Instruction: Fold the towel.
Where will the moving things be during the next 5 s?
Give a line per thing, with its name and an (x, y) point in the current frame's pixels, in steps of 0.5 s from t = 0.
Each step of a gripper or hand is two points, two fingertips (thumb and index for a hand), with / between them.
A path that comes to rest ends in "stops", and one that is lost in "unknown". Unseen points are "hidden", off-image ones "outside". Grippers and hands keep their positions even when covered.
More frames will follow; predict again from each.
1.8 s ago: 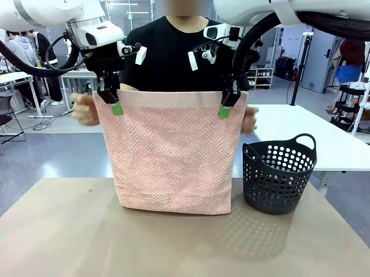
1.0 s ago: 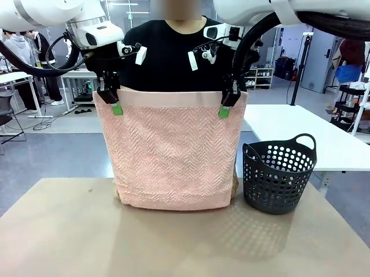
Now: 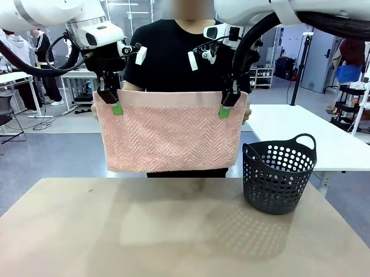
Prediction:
pink towel: (171, 131) (171, 123) (171, 120) (170, 124) (170, 127) (171, 127) (171, 127) (171, 125) (172, 124) (170, 132) (168, 141)
hand on the left: (101, 104)/(96, 110) (99, 86)/(88, 94) (97, 83)/(90, 87) (98, 86)/(89, 95) (97, 91)/(90, 104) (98, 94)/(104, 102) (99, 94)/(105, 102) (101, 93)/(105, 101) (102, 94)/(106, 102) (98, 102)/(106, 111) (95, 111)/(105, 119)
hand on the right: (242, 103)/(246, 111) (229, 83)/(220, 90) (235, 83)/(238, 87) (239, 87)/(249, 92) (242, 93)/(242, 102) (242, 95)/(238, 102) (242, 95)/(238, 102) (243, 95)/(238, 103) (243, 94)/(238, 102) (242, 105)/(234, 111) (240, 116)/(229, 119)
robot's left gripper: (120, 114)/(120, 113) (120, 114)/(120, 113) (120, 114)/(120, 113) (120, 114)/(120, 113) (120, 114)/(120, 113) (120, 114)/(121, 113) (119, 116)/(122, 110) (116, 115)/(122, 102) (116, 106)/(122, 92) (86, 75)/(84, 64) (28, 58)/(9, 50)
robot's right gripper: (222, 116)/(222, 117) (222, 116)/(222, 117) (222, 116)/(222, 117) (222, 116)/(222, 117) (222, 116)/(222, 117) (222, 116)/(222, 117) (221, 115)/(223, 119) (221, 106)/(225, 120) (222, 96)/(227, 110) (254, 63)/(251, 73) (311, 54)/(296, 58)

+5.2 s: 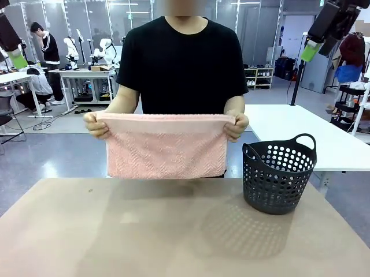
pink towel: (166, 145) (166, 171) (166, 196) (171, 205) (180, 204) (188, 203) (190, 203) (179, 222) (177, 231) stops
hand on the left: (95, 117)/(105, 125) (112, 153)/(107, 161) (123, 183)/(109, 190) (145, 193)/(130, 201) (175, 188)/(164, 200) (204, 183)/(198, 199) (203, 164)/(202, 181) (150, 162)/(148, 167) (137, 172)/(133, 176) (129, 178)/(123, 184) (153, 179)/(147, 186)
hand on the right: (238, 122)/(226, 125) (222, 154)/(226, 164) (213, 178)/(223, 185) (209, 188)/(219, 193) (208, 187)/(215, 192) (208, 186)/(212, 192) (199, 175)/(211, 186) (197, 204)/(207, 210) (203, 204)/(208, 212) (219, 174)/(219, 179) (245, 149)/(256, 146)

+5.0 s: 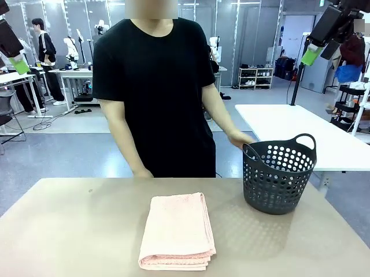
black perforated basket: (277, 176) (269, 169) (279, 118) (285, 114) (290, 110) (295, 111) stops
hand on the left: (153, 179)/(147, 186) (154, 179)/(148, 186) (219, 160)/(212, 166) (217, 160)/(217, 164) (216, 160)/(222, 162) (225, 160)/(230, 162) (234, 160)/(239, 162) (237, 161)/(242, 161) (239, 164)/(240, 168) (239, 166)/(239, 172) (233, 161)/(238, 161)
hand on the right: (245, 149)/(256, 146) (250, 143)/(256, 143) (252, 115)/(256, 111) (262, 111)/(266, 105) (271, 106)/(277, 98) (268, 108)/(270, 111) outside outside outside outside outside
robot's left gripper: (22, 73)/outside (23, 74)/outside (48, 109)/(26, 105) (81, 163)/(58, 160) (116, 194)/(94, 195) (132, 210)/(110, 215) (146, 219)/(126, 227) (153, 219)/(135, 229) (161, 220)/(145, 231) (164, 226)/(159, 230) (163, 228)/(162, 229)

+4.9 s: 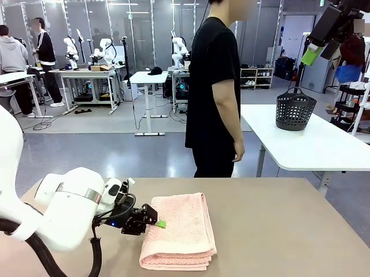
pink towel: (178, 233) (162, 231) (147, 230) (125, 229) (79, 229) (47, 233) (41, 236) stops
robot's left gripper: (163, 228)/(161, 229) (164, 227)/(161, 229) (158, 219)/(155, 221) (117, 212)/(115, 213) (64, 211)/(62, 213) (34, 221)/(32, 223) (29, 223)/(16, 229) (20, 216)/(4, 222) (18, 211)/(0, 217) stops

